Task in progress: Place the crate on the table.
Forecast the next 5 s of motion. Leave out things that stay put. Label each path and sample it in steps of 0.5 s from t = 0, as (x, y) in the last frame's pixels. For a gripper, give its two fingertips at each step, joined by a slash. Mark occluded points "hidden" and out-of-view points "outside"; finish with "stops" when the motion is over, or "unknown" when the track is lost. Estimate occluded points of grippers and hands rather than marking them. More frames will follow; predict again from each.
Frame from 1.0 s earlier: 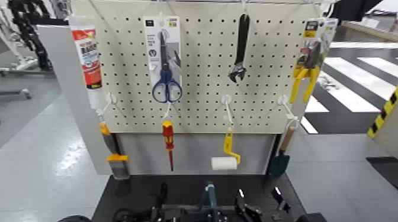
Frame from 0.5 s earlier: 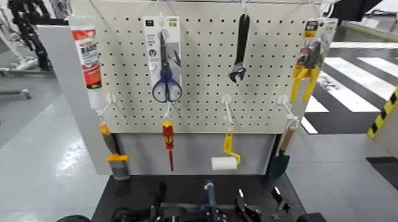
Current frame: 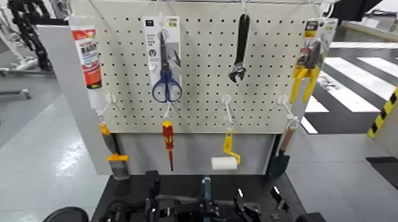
dark blue crate with handle: (206, 218) (199, 215) (195, 212) (191, 209) (187, 207) stops
left gripper: (215, 207)/(216, 214) (208, 201)/(209, 209) (205, 195)/(206, 203) (201, 189)/(202, 197) (198, 185)/(199, 192) (197, 184)/(198, 191) (196, 182)/(197, 189) (195, 180)/(196, 187) (193, 178)/(194, 184) (190, 175)/(191, 181) (185, 172)/(186, 178)

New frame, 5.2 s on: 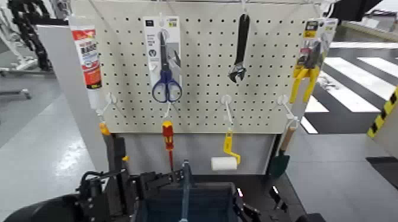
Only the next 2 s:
left gripper: (182, 171)/(183, 177) (158, 172)/(164, 175) (120, 177)/(152, 183) (103, 184)/(144, 191) (99, 187)/(142, 198)

